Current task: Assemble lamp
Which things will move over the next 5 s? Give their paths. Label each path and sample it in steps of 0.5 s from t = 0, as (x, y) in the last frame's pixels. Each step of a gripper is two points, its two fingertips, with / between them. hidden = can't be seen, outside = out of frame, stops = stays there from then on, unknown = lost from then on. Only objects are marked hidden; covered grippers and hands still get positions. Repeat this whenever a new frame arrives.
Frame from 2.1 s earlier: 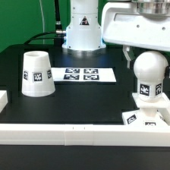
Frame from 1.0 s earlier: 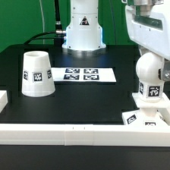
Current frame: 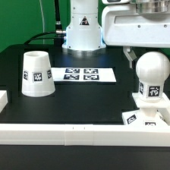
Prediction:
white lamp bulb: (152, 75) (153, 76) (153, 76) (153, 76) (152, 76) (152, 76) (152, 76) (150, 76) (149, 76) (150, 76) (151, 75)
gripper: (139, 68)/outside (136, 70)/outside (135, 73)/outside (139, 75)/(163, 68) (145, 76)/(155, 67) (158, 78)/(151, 68) (161, 79)/(144, 68) (160, 78)/(144, 69) (152, 77)/(145, 69) (142, 76)/(153, 69) (139, 75)/(161, 71)

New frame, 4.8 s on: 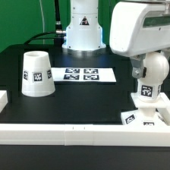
white lamp bulb: (151, 75) (151, 75) (151, 75) (150, 75) (148, 74) (147, 74) stops
white lamp base: (147, 115) (147, 115) (148, 114) (147, 114) (144, 113) (142, 113) stops
gripper: (141, 76)/(158, 70) (138, 74)/(164, 71) (133, 72)/(166, 73) (135, 71)/(167, 75) (136, 70)/(166, 76) (136, 68)/(160, 76) (134, 67)/(163, 76) (131, 62)/(168, 67) (130, 63)/(166, 67) (111, 49)/(144, 48) (74, 54)/(105, 54)

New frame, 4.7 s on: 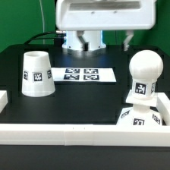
white lampshade: (38, 74) (38, 74) (38, 74) (38, 74) (38, 74) (38, 74) (38, 74) (37, 73) (47, 70) (65, 59) (75, 51)
gripper: (93, 50)/(124, 49) (75, 54)/(106, 54) (60, 45)/(88, 44) (46, 40)/(74, 38) (40, 46)/(68, 43) (38, 56)/(65, 54) (39, 59)/(60, 58) (48, 59)/(50, 58) (56, 57)/(58, 57) (83, 44)/(85, 43) (88, 34)/(90, 33)

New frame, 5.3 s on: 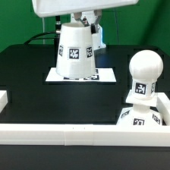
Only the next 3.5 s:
white lamp base: (141, 112) (141, 112) (141, 112) (140, 112) (138, 111) (137, 111) stops
white lampshade: (76, 52) (108, 27) (137, 20) (147, 42) (142, 62) (141, 68) (140, 74) (139, 77)
gripper: (89, 33)/(91, 33) (125, 3)/(128, 3) outside (166, 23)/(168, 22) (158, 46)/(161, 45) (150, 48)/(162, 47) (135, 35)/outside (136, 33)/outside

